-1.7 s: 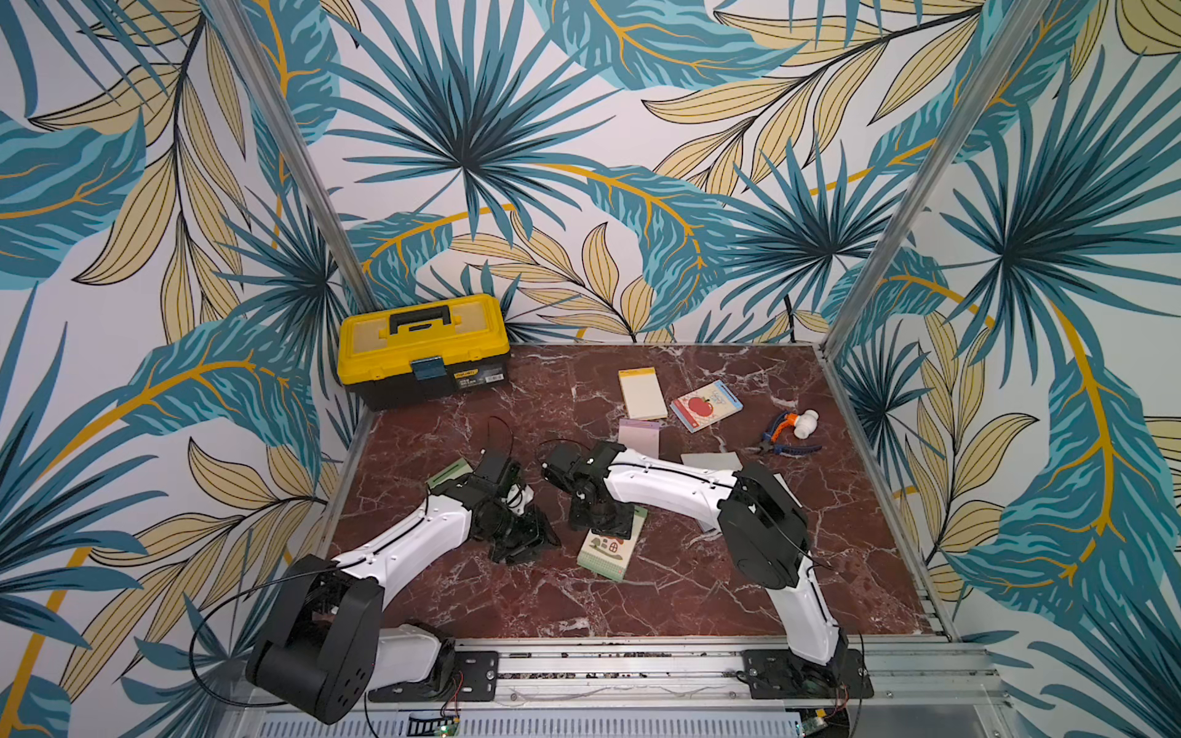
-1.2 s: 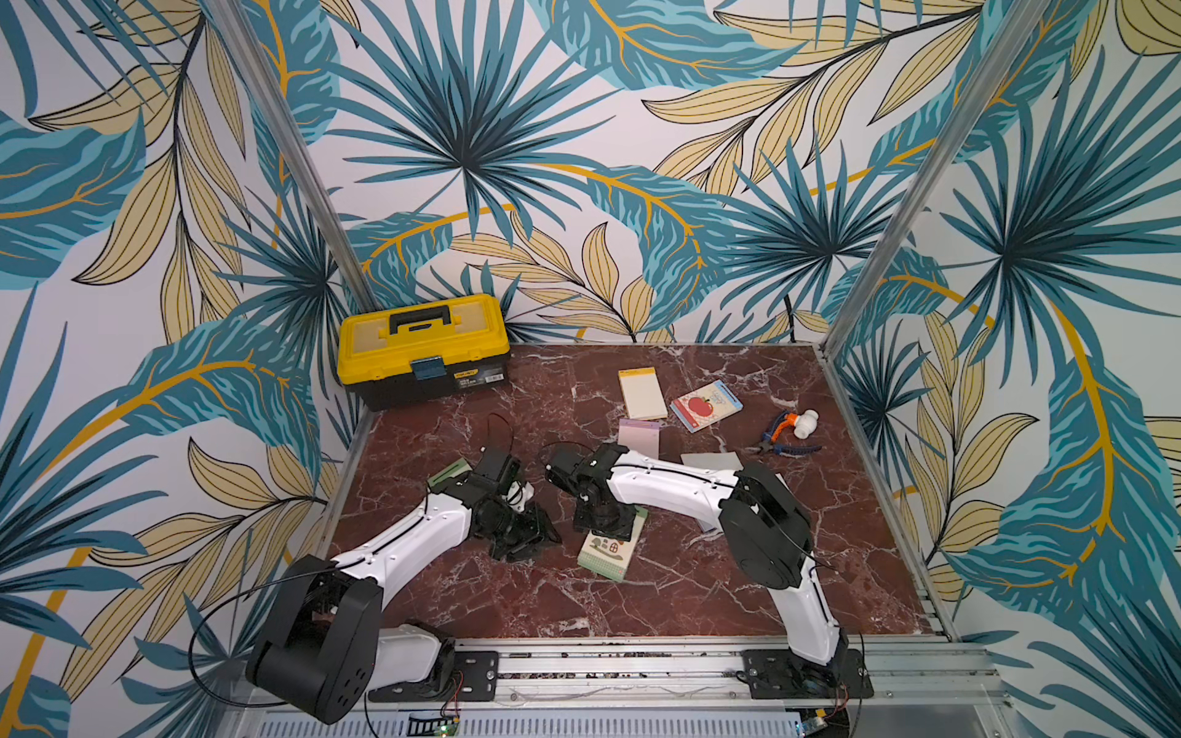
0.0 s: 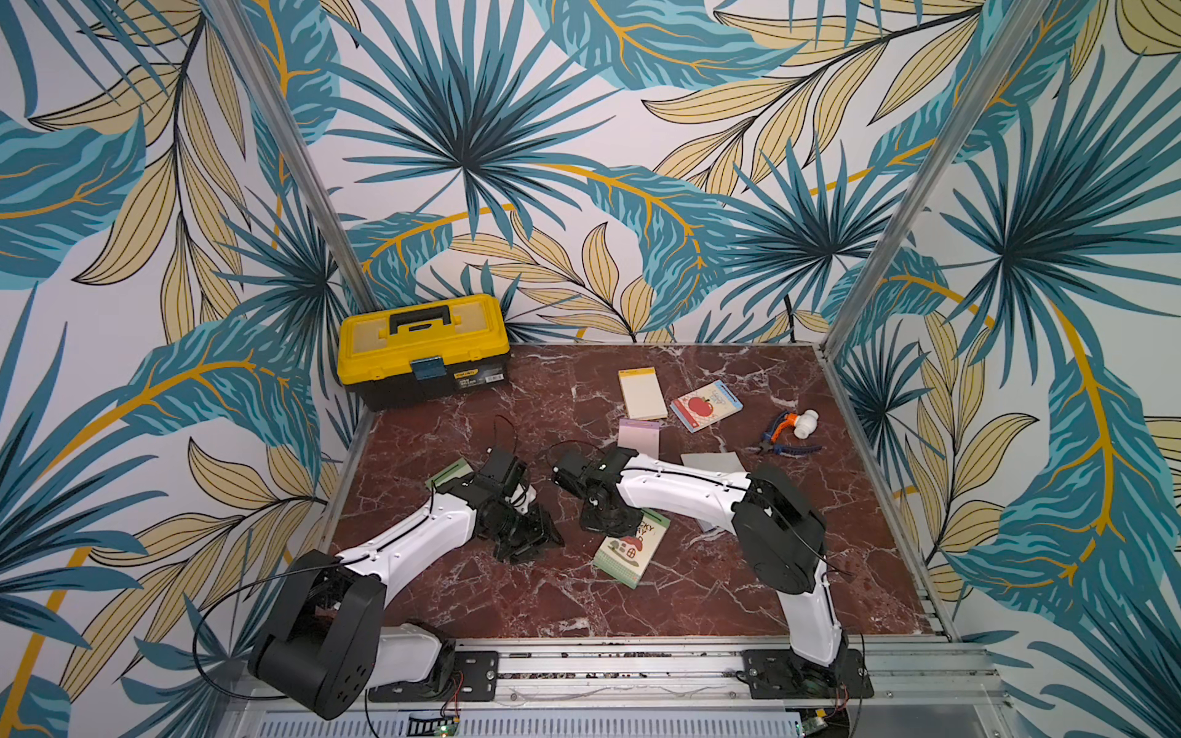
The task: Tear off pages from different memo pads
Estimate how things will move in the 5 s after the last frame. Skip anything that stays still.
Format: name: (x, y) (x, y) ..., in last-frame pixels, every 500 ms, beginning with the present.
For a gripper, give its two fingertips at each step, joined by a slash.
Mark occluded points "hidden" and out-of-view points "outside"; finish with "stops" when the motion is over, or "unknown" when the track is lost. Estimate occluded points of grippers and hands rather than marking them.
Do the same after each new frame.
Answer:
left gripper: (563, 541)/(546, 553) (586, 525)/(572, 535) (590, 525)/(575, 534) (589, 530)/(572, 537) (600, 528)/(584, 536) (603, 530)/(588, 539) (581, 536)/(565, 546) (565, 544)/(549, 556) stops
right gripper: (594, 531)/(626, 535) (606, 527)/(636, 532) (619, 534)/(647, 544) (631, 544)/(657, 561) (647, 542)/(663, 551) (646, 532)/(661, 536) (627, 518)/(648, 522) (605, 542)/(625, 538) (599, 552)/(618, 543) stops

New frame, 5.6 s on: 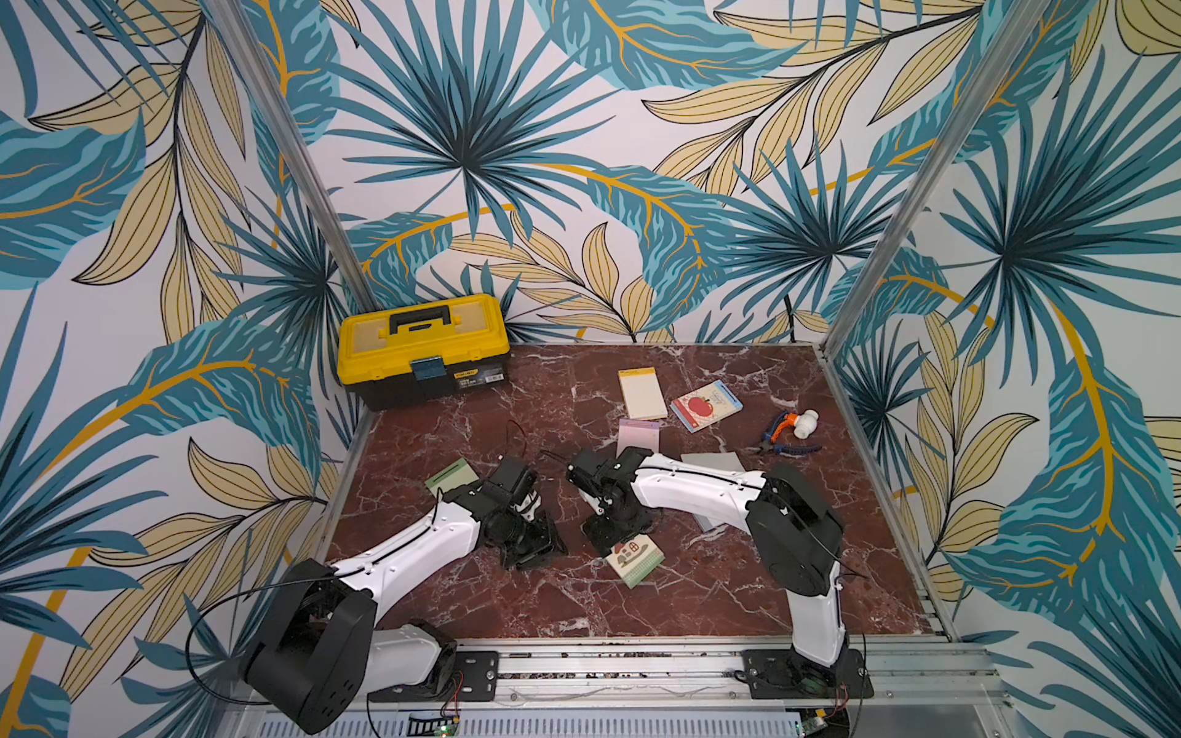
left gripper: (567, 550)/(548, 563) (567, 548)/(548, 561) (567, 548)/(548, 561) (567, 547)/(548, 560) (567, 546)/(548, 559) (567, 546)/(548, 559) (567, 546)/(548, 559) (568, 545)/(550, 558) (577, 547)/(559, 559) (589, 545)/(573, 556) (603, 531)/(587, 542)
right gripper: (598, 552)/(616, 544) (599, 552)/(618, 544) (601, 552)/(620, 543) (602, 551)/(620, 541) (602, 549)/(620, 540) (602, 547)/(620, 539) (600, 546)/(620, 539) (600, 543)/(620, 536) (614, 537)/(632, 530) (638, 526)/(653, 520) (656, 521)/(672, 518)

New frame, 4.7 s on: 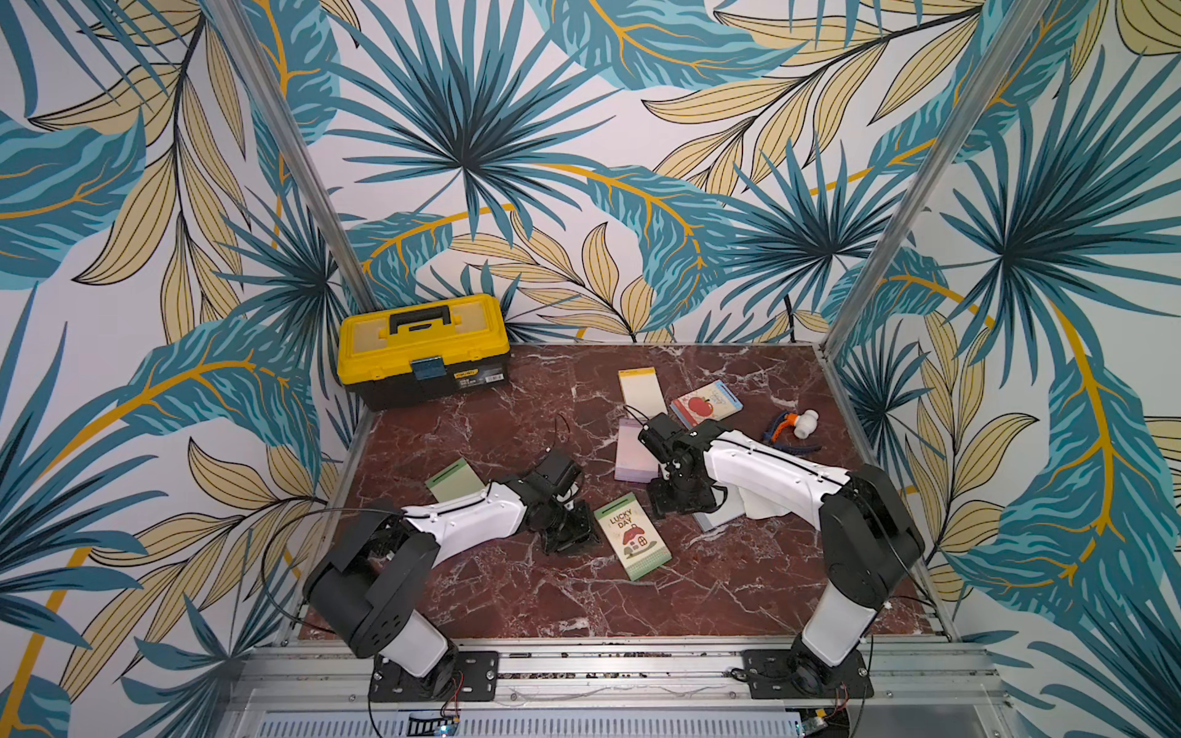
right gripper: (655, 515)/(672, 513) (657, 526)/(672, 522) (655, 524)/(672, 524) (605, 530)/(627, 526) (598, 539)/(624, 533) stops

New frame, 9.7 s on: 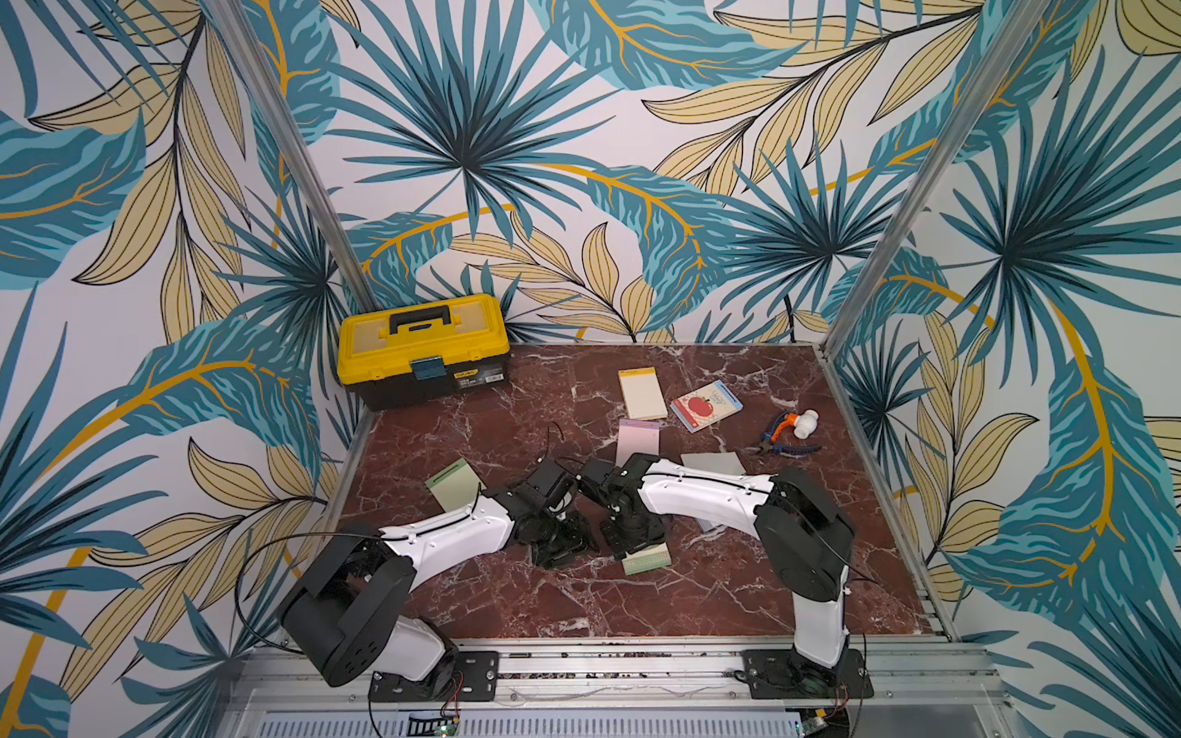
left gripper: (596, 546)/(579, 557) (596, 546)/(579, 557) (596, 546)/(579, 557) (597, 546)/(580, 557) (608, 539)/(591, 550) (619, 534)/(602, 544) (627, 533)/(610, 542) (633, 534)/(616, 541) stops
right gripper: (616, 557)/(637, 548) (616, 556)/(637, 547) (616, 555)/(637, 547) (621, 551)/(640, 544) (651, 536)/(668, 531) (663, 531)/(678, 527) (661, 534)/(675, 528) stops

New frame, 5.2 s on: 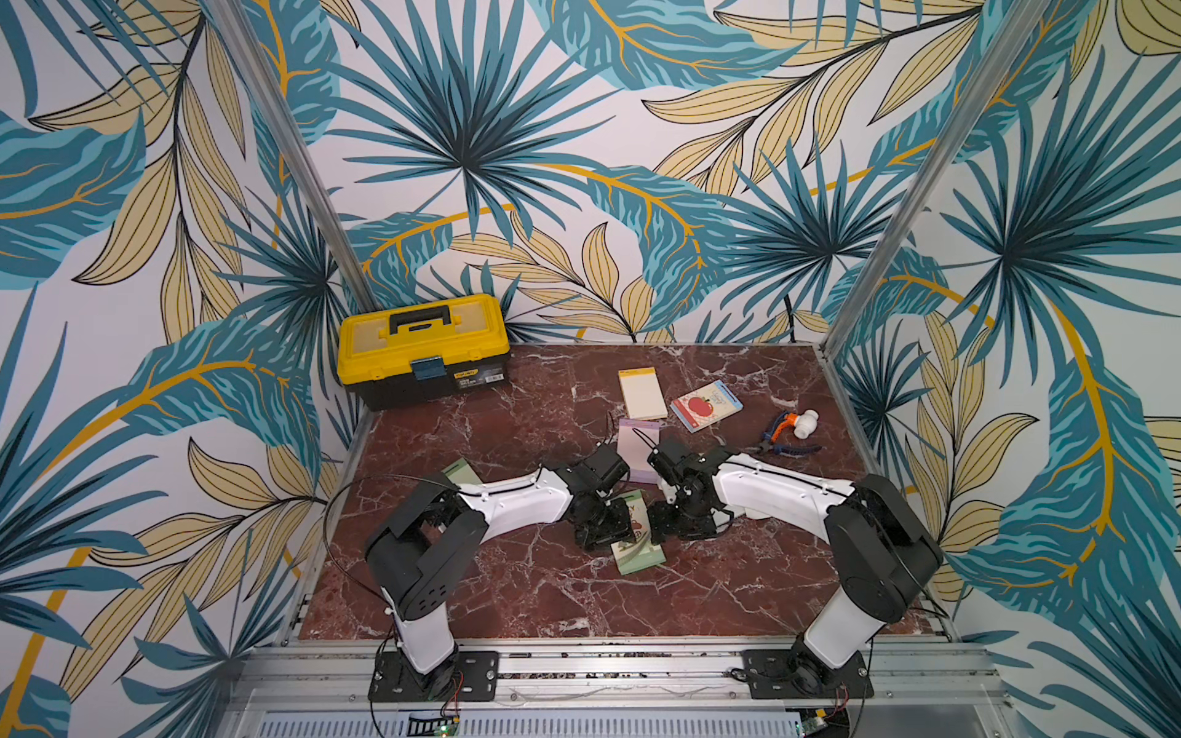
right gripper: (653, 541)/(668, 533) (642, 533)/(657, 528) (635, 528)/(650, 524) (633, 529)/(648, 524) (631, 531)/(646, 524) (634, 533)/(649, 525) (638, 535)/(652, 527) (648, 535)/(662, 528) (638, 535)/(653, 528) stops

